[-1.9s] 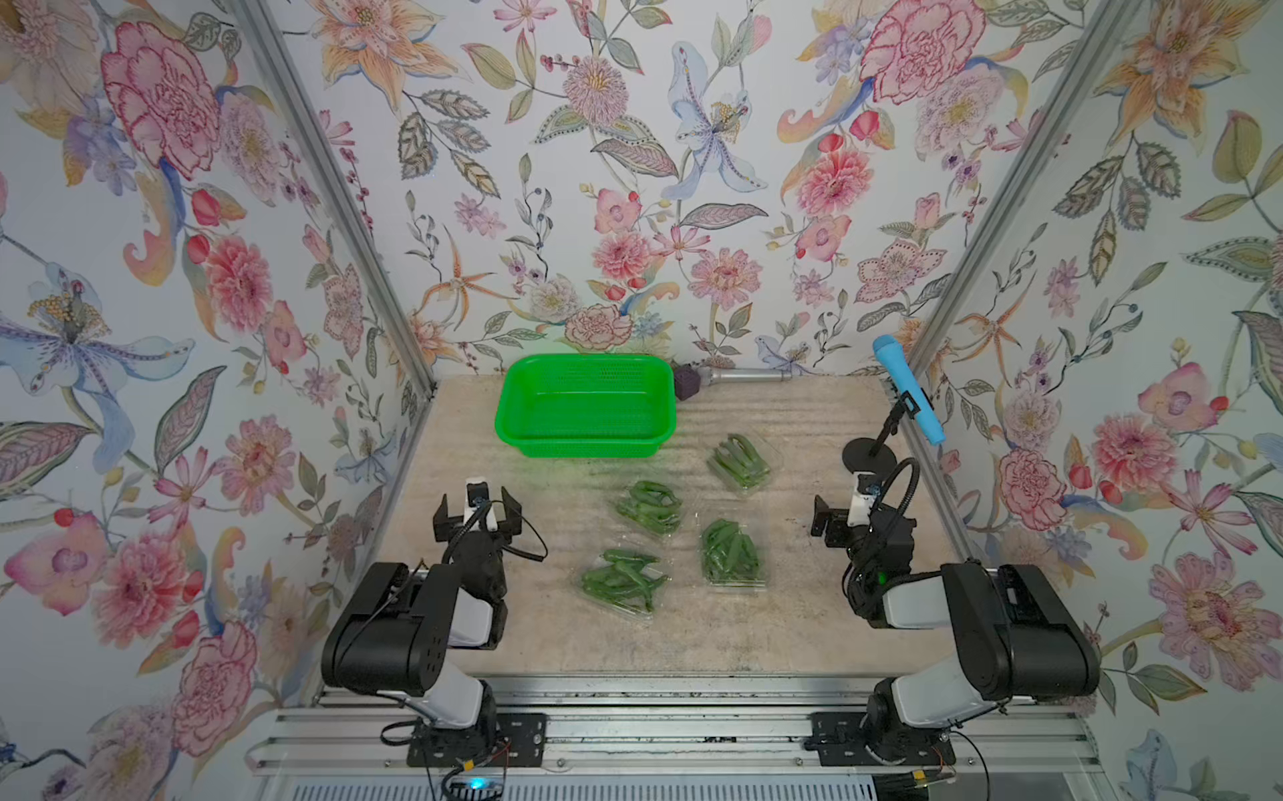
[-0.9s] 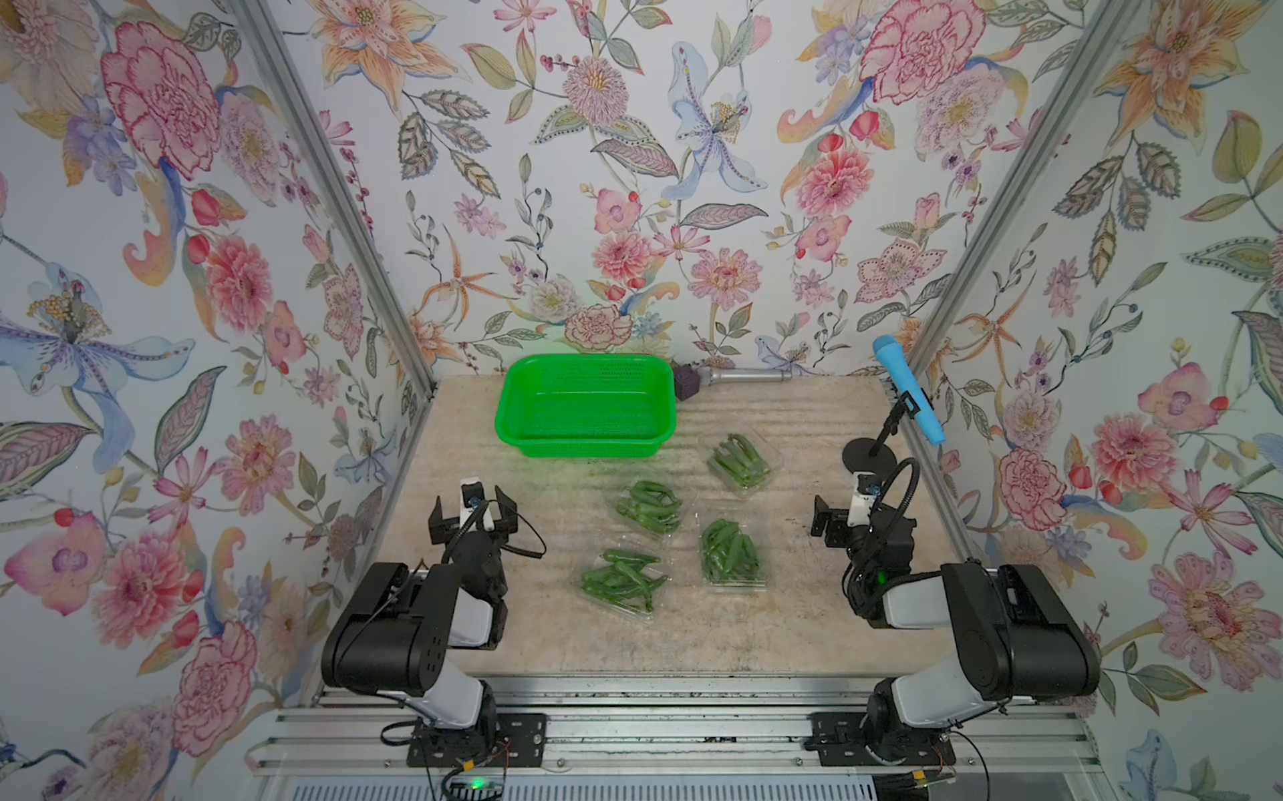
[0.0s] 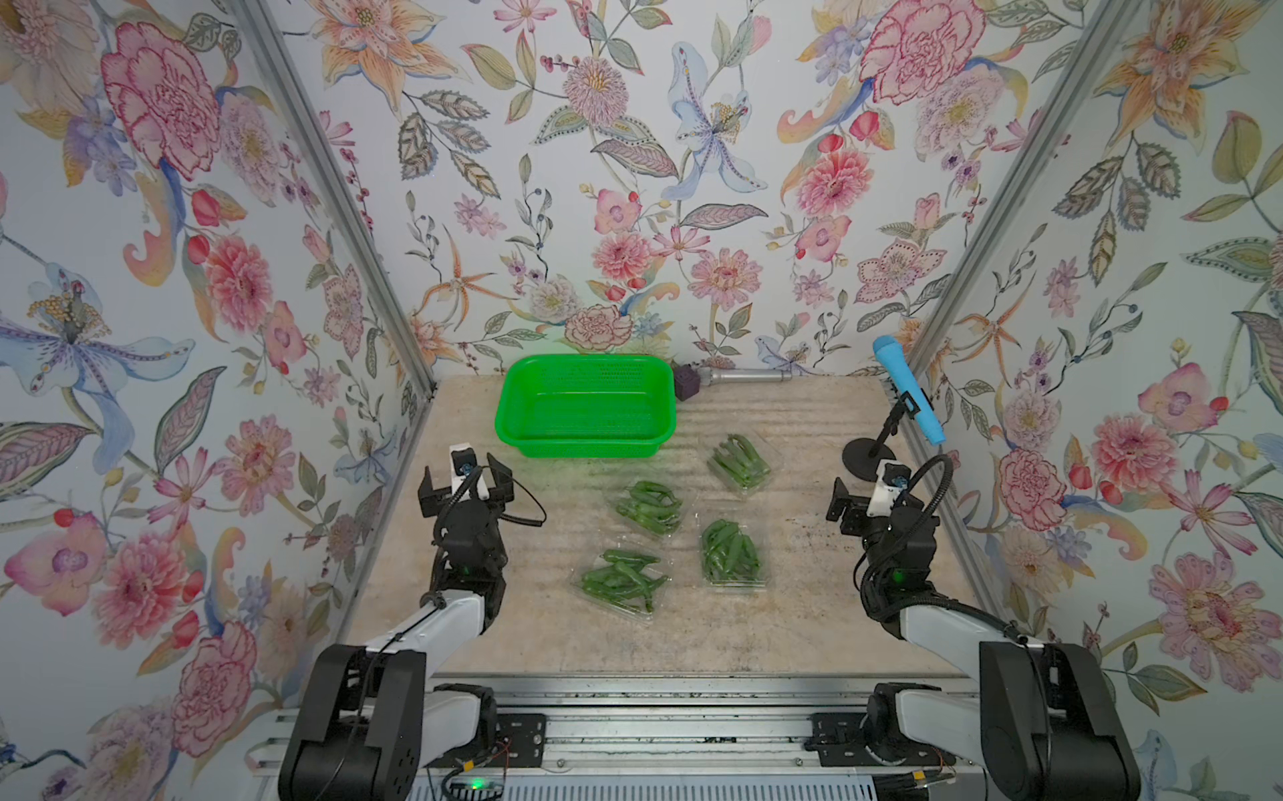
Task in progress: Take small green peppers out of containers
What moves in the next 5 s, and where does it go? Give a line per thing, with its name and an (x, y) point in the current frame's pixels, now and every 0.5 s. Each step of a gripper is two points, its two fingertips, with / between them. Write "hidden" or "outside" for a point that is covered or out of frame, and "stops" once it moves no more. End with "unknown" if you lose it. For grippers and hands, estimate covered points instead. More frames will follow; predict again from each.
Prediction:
green plastic basket: (585, 405) (585, 405) (585, 405) (585, 405) (585, 405) (580, 411) (574, 418) (565, 426) (546, 443) (521, 471) (513, 485)
robot's left gripper: (432, 468)/(488, 456) (443, 468)/(499, 454) (473, 472)/(524, 459) (497, 436)/(538, 419) (511, 433)/(545, 414) (508, 450)/(542, 429) (506, 456)/(540, 435) (504, 468)/(539, 446) (489, 488)/(523, 471) (493, 532)/(526, 513) (491, 550)/(525, 530)
robot's right gripper: (838, 480)/(891, 487) (839, 482)/(890, 494) (801, 501)/(840, 512) (784, 504)/(821, 514) (784, 498)/(821, 505) stops

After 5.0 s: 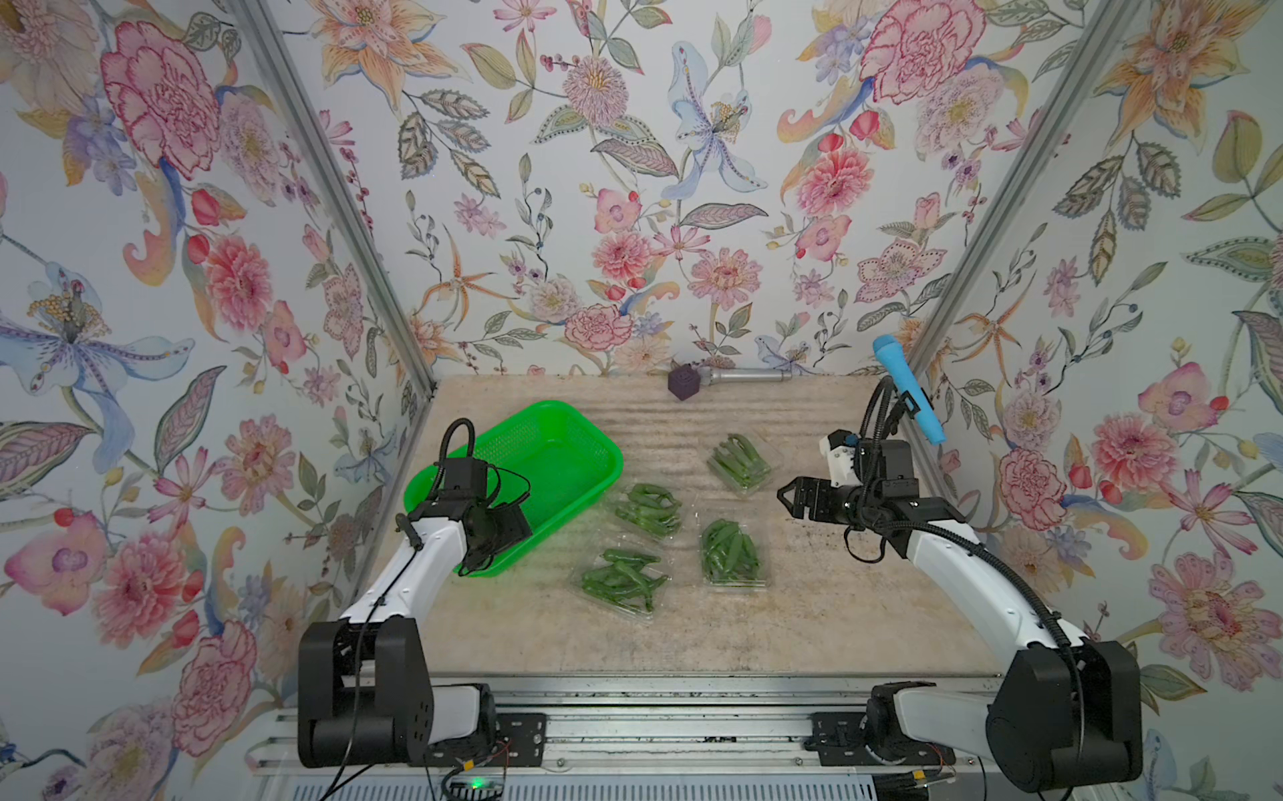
clear container of green peppers: (732, 555) (732, 555) (732, 555) (732, 555) (732, 555) (732, 555) (733, 554) (743, 553) (755, 551) (761, 550) (766, 549)
small green pepper: (722, 547) (722, 547) (722, 547) (722, 547) (722, 547) (722, 547) (723, 546) (733, 545) (745, 543) (751, 542) (756, 541)
robot's left gripper: (491, 550)/(525, 530) (477, 501)/(513, 480) (550, 470)/(590, 460) (613, 501)/(651, 496) (623, 502)/(660, 498) (628, 508)/(665, 505) (642, 517)/(679, 516) (667, 528)/(703, 531) (692, 529)/(725, 533) (703, 533)/(729, 535) (710, 535)/(731, 535)
robot's right gripper: (779, 494)/(816, 499) (774, 495)/(811, 499) (768, 500)/(799, 507) (754, 538)/(787, 547) (740, 551)/(778, 559) (727, 558)/(769, 564) (731, 555)/(774, 561) (757, 550)/(800, 560) (772, 546)/(817, 559) (781, 545)/(825, 560) (781, 541)/(825, 556)

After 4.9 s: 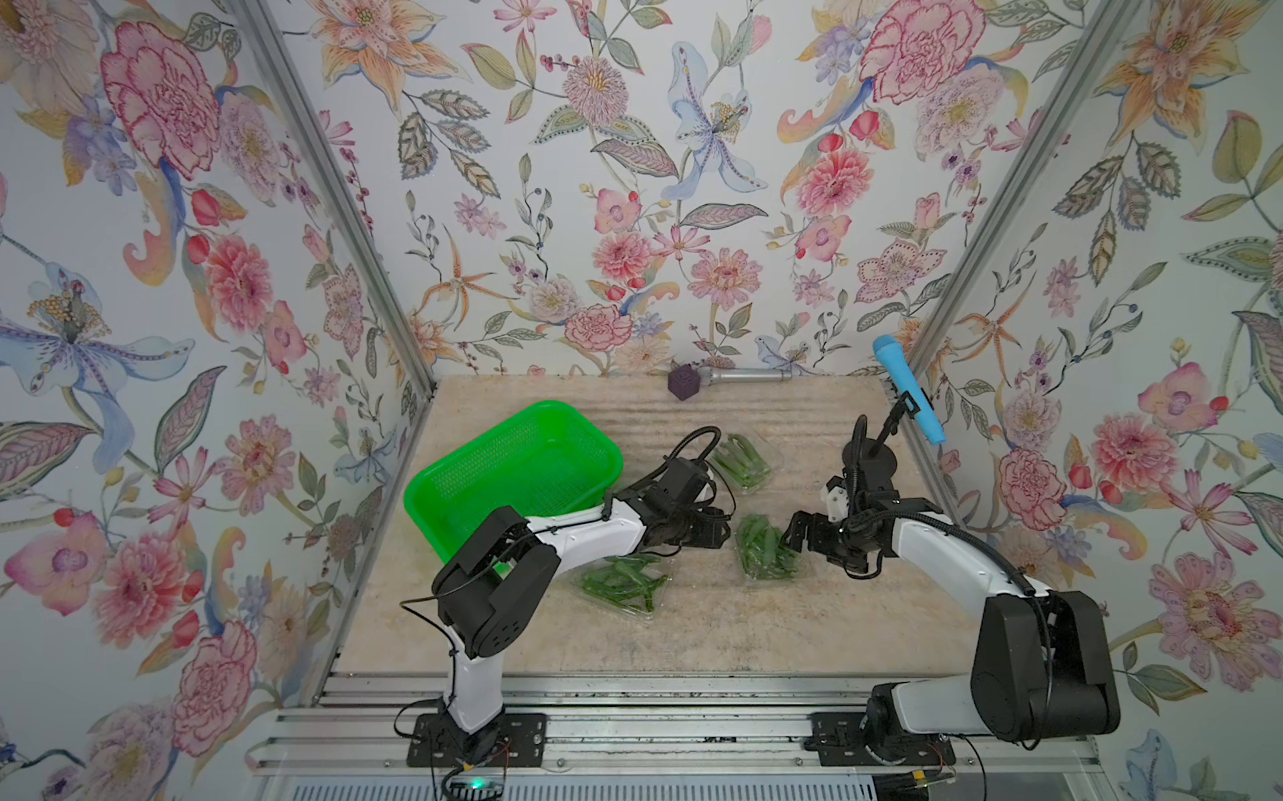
robot's right gripper: (782, 542)/(826, 558) (779, 538)/(822, 554) (776, 533)/(817, 549) (773, 529)/(813, 545) (772, 528)/(811, 544) (769, 528)/(807, 544) (765, 531)/(802, 546) (761, 531)/(797, 546) stops

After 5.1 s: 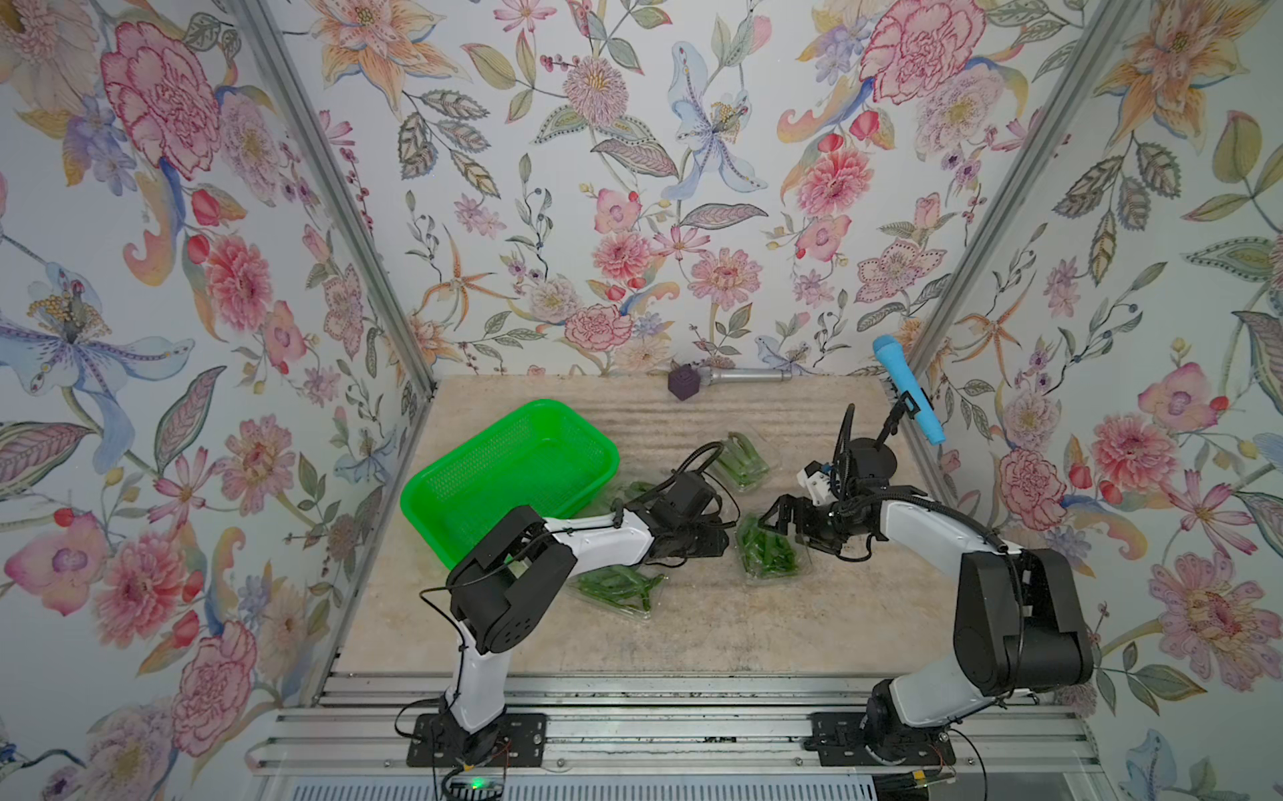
robot's left gripper: (710, 542)/(727, 541) (709, 532)/(726, 529) (715, 526)/(730, 524) (713, 527)/(729, 524) (713, 529)/(728, 526) (714, 530)/(728, 528) (716, 530)/(731, 528) (720, 526)/(734, 524) (734, 519)/(734, 519) (721, 526)/(722, 526) (714, 522)/(714, 522)
robot's right gripper: (760, 524)/(795, 539) (760, 524)/(795, 539) (760, 521)/(795, 536) (760, 521)/(795, 536) (760, 521)/(795, 536) (759, 519)/(794, 534) (757, 522)/(791, 536) (753, 523)/(786, 537) (754, 520)/(789, 534) (778, 493)/(814, 501) (733, 543)/(762, 537)

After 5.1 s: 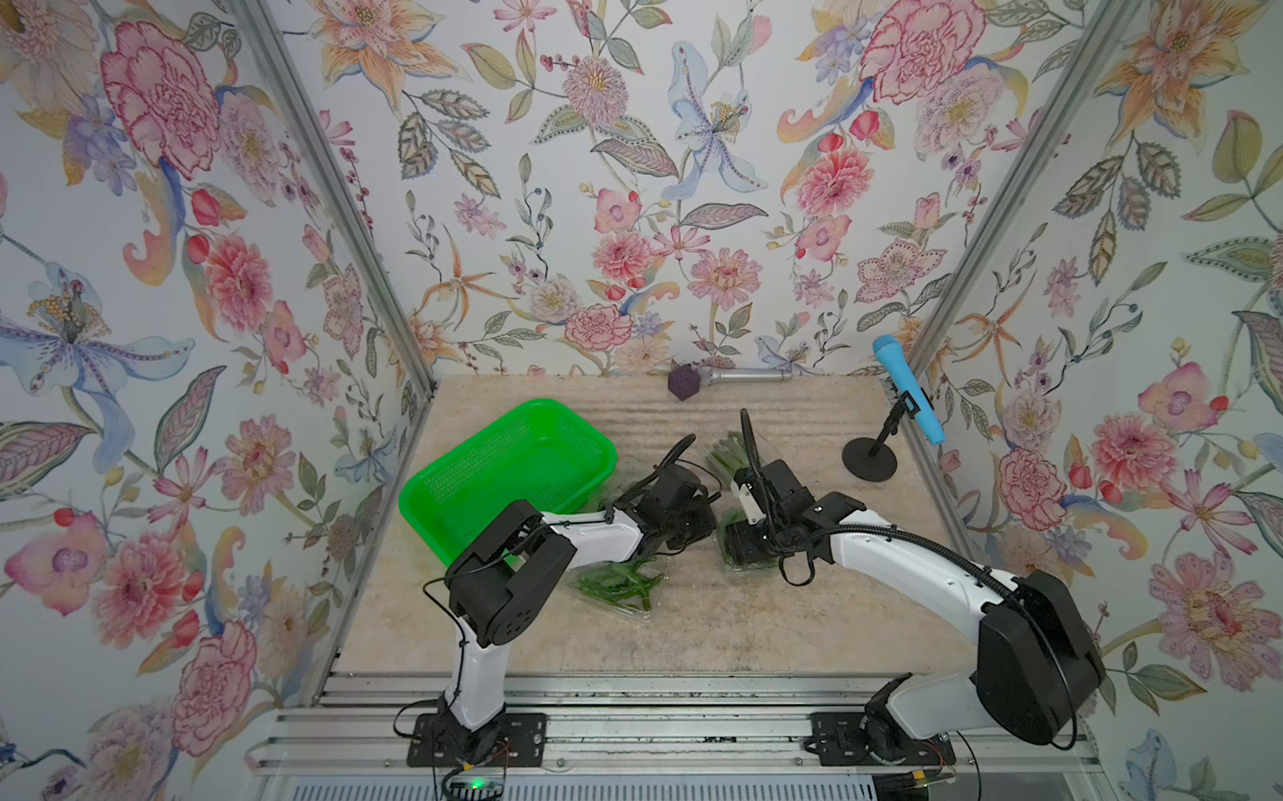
robot's right gripper: (726, 547)/(755, 540) (715, 547)/(744, 537) (717, 545)/(745, 536) (716, 544)/(742, 536) (716, 545)/(738, 538) (722, 543)/(727, 541) (729, 538)/(730, 538) (754, 519)/(754, 519) (758, 513)/(760, 513) (768, 500)/(793, 500) (820, 478)/(859, 484)

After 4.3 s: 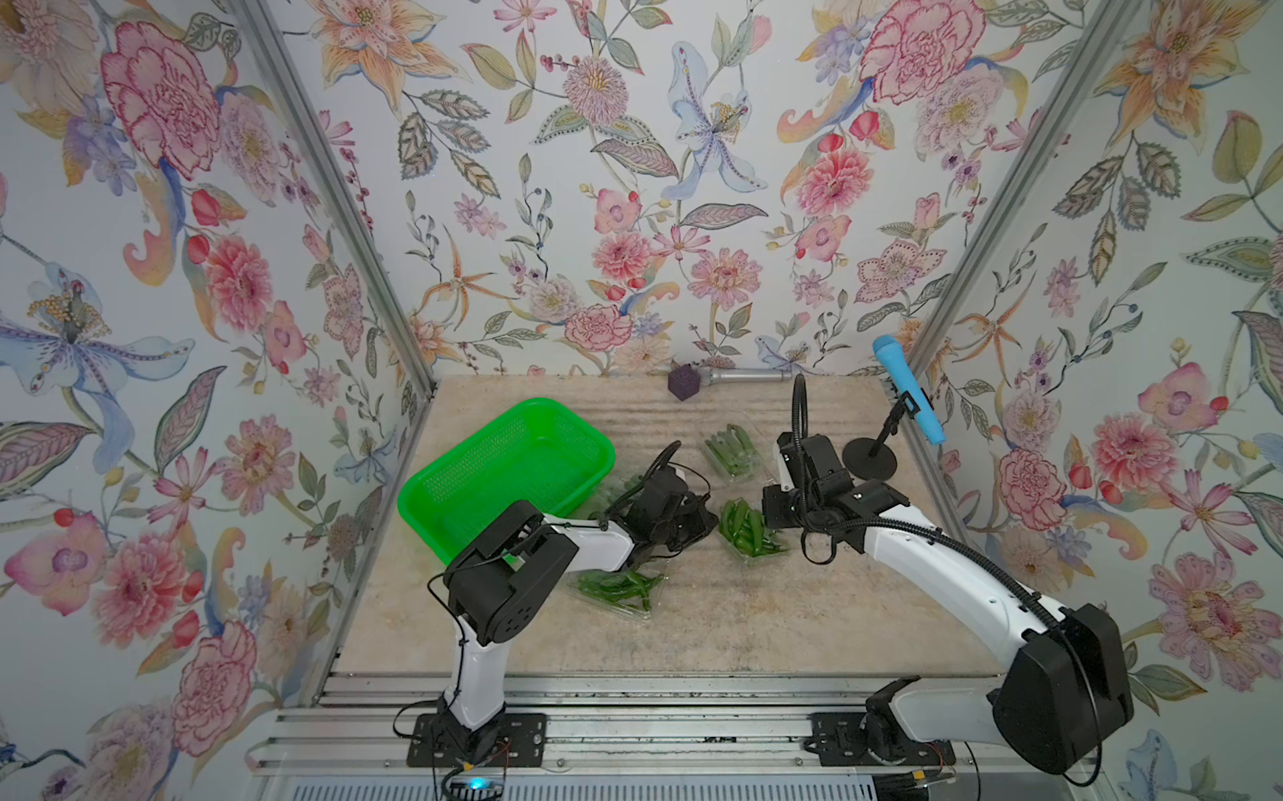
clear container of green peppers: (750, 531) (748, 533) (745, 535) (744, 538) (743, 541) (739, 544) stops
robot's right gripper: (766, 504)/(778, 503) (803, 486)/(838, 490) (814, 477)/(852, 484) (750, 517)/(774, 521) (775, 519)/(800, 528) (786, 522)/(811, 533) (789, 521)/(814, 532) (791, 519)/(815, 530) (794, 516)/(819, 528) (791, 513)/(815, 524) (790, 505)/(814, 515)

